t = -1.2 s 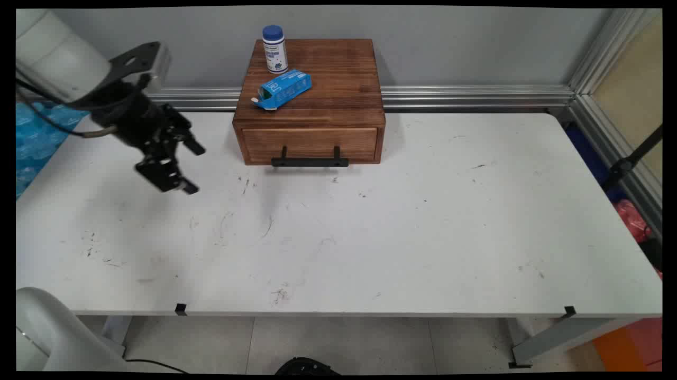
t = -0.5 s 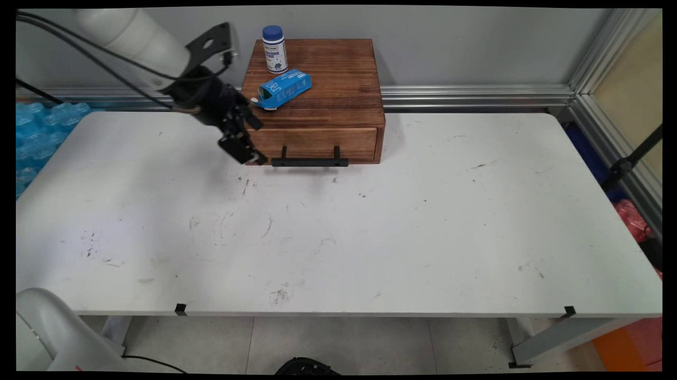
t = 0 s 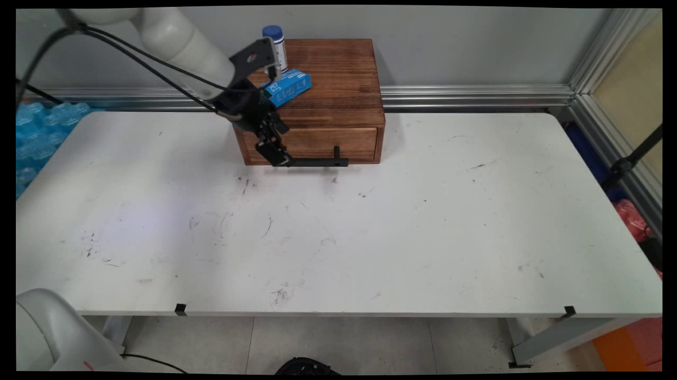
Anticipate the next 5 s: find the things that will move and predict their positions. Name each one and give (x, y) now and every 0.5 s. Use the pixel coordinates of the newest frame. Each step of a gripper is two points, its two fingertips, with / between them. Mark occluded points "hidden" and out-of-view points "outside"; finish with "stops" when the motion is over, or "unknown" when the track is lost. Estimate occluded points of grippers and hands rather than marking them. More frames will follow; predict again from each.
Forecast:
wooden drawer with black handle: (313, 108) (313, 108) (313, 108) (313, 108) (312, 112) (312, 121) (312, 130) (311, 140) (310, 149) (309, 159) (308, 166)
black robot gripper: (287, 130)/(290, 163) (294, 140)/(297, 173) (301, 149)/(305, 183) (308, 159)/(312, 194) (309, 167)/(314, 204) (309, 178)/(314, 218) (309, 189)/(315, 230) (310, 200)/(316, 242) (310, 211)/(317, 254) (311, 222)/(318, 266) (310, 230)/(317, 277)

